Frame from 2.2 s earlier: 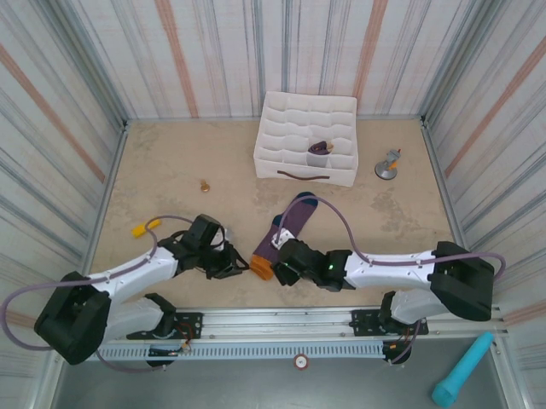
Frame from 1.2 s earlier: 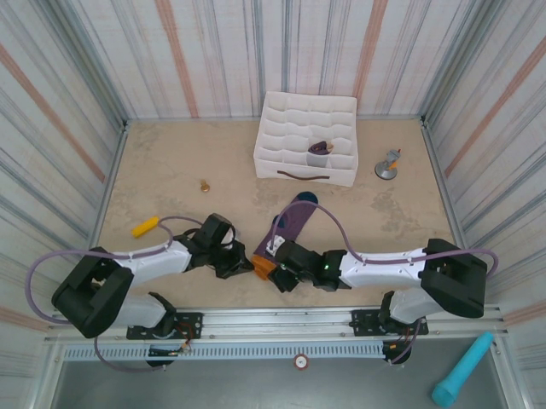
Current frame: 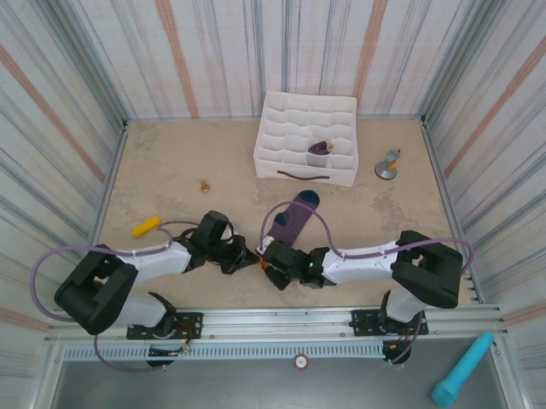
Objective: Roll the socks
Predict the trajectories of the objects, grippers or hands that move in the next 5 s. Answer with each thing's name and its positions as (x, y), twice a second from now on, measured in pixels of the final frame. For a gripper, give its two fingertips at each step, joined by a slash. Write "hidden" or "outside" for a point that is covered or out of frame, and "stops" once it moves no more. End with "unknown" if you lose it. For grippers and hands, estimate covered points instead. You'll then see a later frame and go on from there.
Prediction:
purple socks with orange cuffs: (288, 229) (288, 228) (293, 220) (295, 219) (296, 219) (296, 219) (295, 219) (297, 219) (298, 219) (289, 220) (275, 227)
robot's left gripper: (258, 260)/(259, 260) (258, 261)/(258, 261) (247, 258)/(259, 249) (249, 247)/(256, 243) (252, 242)/(258, 239) (250, 241)/(256, 238) (250, 243)/(254, 240) (253, 238)/(260, 234) (255, 236)/(260, 233) (252, 239)/(254, 238) (236, 247)/(238, 246)
robot's right gripper: (267, 272)/(276, 263) (269, 265)/(271, 263) (268, 253)/(269, 252) (267, 250)/(268, 250) (266, 248)/(266, 248) (265, 247)/(266, 247) (265, 247)/(266, 247) (265, 246)/(266, 247) (266, 246)/(267, 247) (269, 247)/(274, 248) (255, 261)/(269, 247)

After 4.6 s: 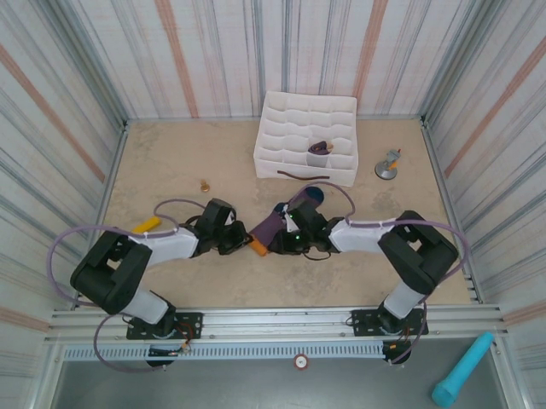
purple socks with orange cuffs: (287, 220) (272, 229) (270, 230) (270, 229) (270, 227) (275, 222) (290, 214) (298, 212) (302, 211) stops
robot's left gripper: (250, 240)/(252, 239) (235, 249)/(237, 248) (235, 254)/(236, 252) (235, 254)/(236, 253) (236, 255)/(238, 254) (228, 254)/(242, 243) (223, 249)/(238, 237) (226, 247)/(240, 235) (242, 243)/(257, 234) (264, 225)/(276, 219) (270, 226)/(279, 222)
robot's right gripper: (269, 248)/(276, 249) (253, 263)/(266, 247) (238, 277)/(245, 258) (242, 267)/(247, 255) (248, 261)/(248, 260) (254, 253)/(255, 252) (266, 243)/(267, 242) (275, 238)/(276, 238) (280, 234)/(280, 235) stops

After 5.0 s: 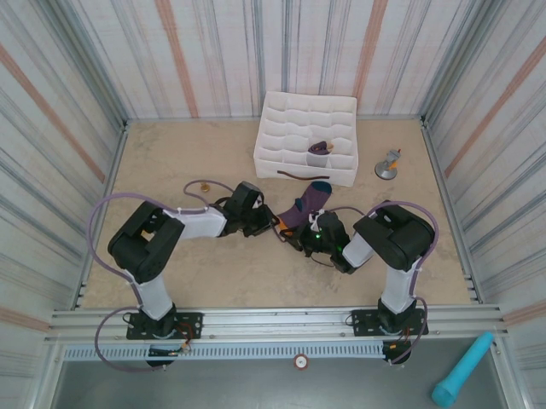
purple socks with orange cuffs: (305, 210) (306, 210) (292, 210) (275, 220) (274, 222) (273, 225) (272, 227) (273, 225) (277, 221) (280, 218) (283, 219)
robot's left gripper: (271, 226)/(278, 222) (276, 224)/(278, 224) (256, 224)/(258, 223) (242, 236)/(243, 235) (239, 241)/(241, 241) (239, 244)/(241, 243) (239, 244)/(240, 243) (229, 244)/(244, 235) (221, 245)/(236, 233) stops
robot's right gripper: (282, 234)/(283, 235) (283, 231)/(288, 237) (278, 236)/(300, 237) (256, 258)/(275, 240) (246, 268)/(257, 247) (241, 258)/(247, 245) (246, 251)/(247, 249) (247, 251)/(248, 249) (250, 244)/(252, 242) (257, 239)/(259, 238) (266, 236)/(267, 237)

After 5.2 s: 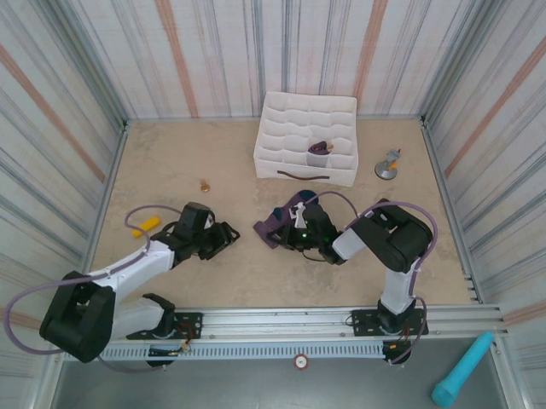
purple socks with orange cuffs: (284, 218) (288, 217) (290, 217) (285, 219) (279, 220) (274, 223) (270, 227) (268, 229) (267, 228) (267, 223) (267, 222)
robot's left gripper: (224, 245)/(239, 235) (245, 235)/(259, 227) (259, 229)/(268, 224) (266, 225)/(269, 224) (253, 225)/(256, 224) (241, 233)/(244, 232) (237, 238)/(240, 236) (237, 238)/(240, 237) (227, 242)/(243, 233) (221, 241)/(236, 228) (216, 235)/(230, 223)
robot's right gripper: (269, 236)/(271, 237) (272, 235)/(273, 236) (273, 234)/(275, 236) (275, 233)/(276, 234) (272, 235)/(284, 238) (245, 251)/(260, 236) (246, 259)/(254, 244) (250, 249)/(251, 247) (251, 248)/(252, 247) (250, 246)/(251, 245) (254, 240)/(255, 239)

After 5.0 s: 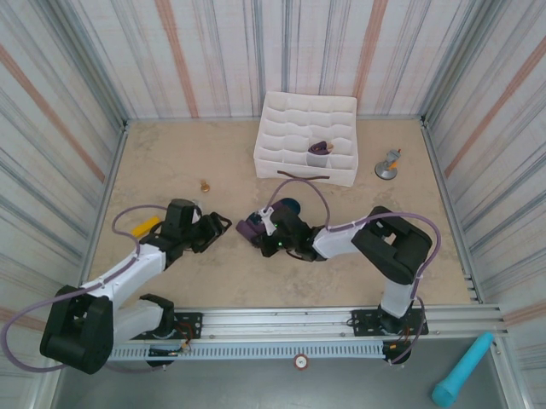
robot's left gripper: (216, 235)/(230, 223) (218, 236)/(231, 224) (231, 238)/(245, 228) (248, 226)/(259, 219) (249, 223)/(256, 219) (251, 221)/(254, 220) (239, 230)/(242, 229) (236, 233)/(239, 232) (237, 235)/(239, 233) (237, 234)/(239, 233) (232, 237)/(242, 231)
robot's right gripper: (254, 240)/(255, 239) (261, 236)/(262, 236) (263, 233)/(264, 234) (263, 234)/(264, 234) (264, 233)/(264, 234) (265, 230)/(268, 233) (267, 238)/(278, 237) (244, 259)/(257, 242) (242, 260)/(252, 243) (251, 246)/(251, 245) (251, 247)/(252, 245)

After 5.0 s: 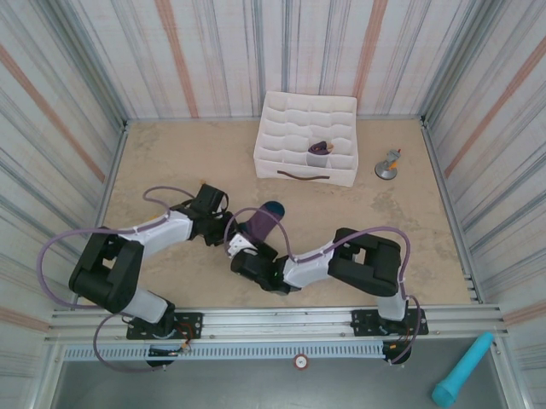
purple socks with orange cuffs: (259, 226) (258, 220) (257, 218) (259, 217) (262, 215) (265, 213) (267, 212) (266, 215) (258, 223) (255, 228) (254, 228)
robot's left gripper: (231, 237)/(242, 231) (216, 239)/(229, 226) (210, 236)/(224, 223) (211, 236)/(224, 223) (222, 239)/(235, 229) (242, 224)/(254, 217) (249, 217)/(254, 213) (247, 221)/(250, 220) (238, 227)/(241, 225) stops
robot's right gripper: (251, 247)/(252, 245) (249, 243)/(251, 241) (251, 238)/(253, 237) (259, 234)/(260, 234) (260, 231)/(261, 232) (261, 229)/(263, 230) (261, 228)/(263, 229) (262, 233)/(271, 233) (248, 254)/(262, 238) (243, 258)/(250, 240) (246, 244)/(250, 235)

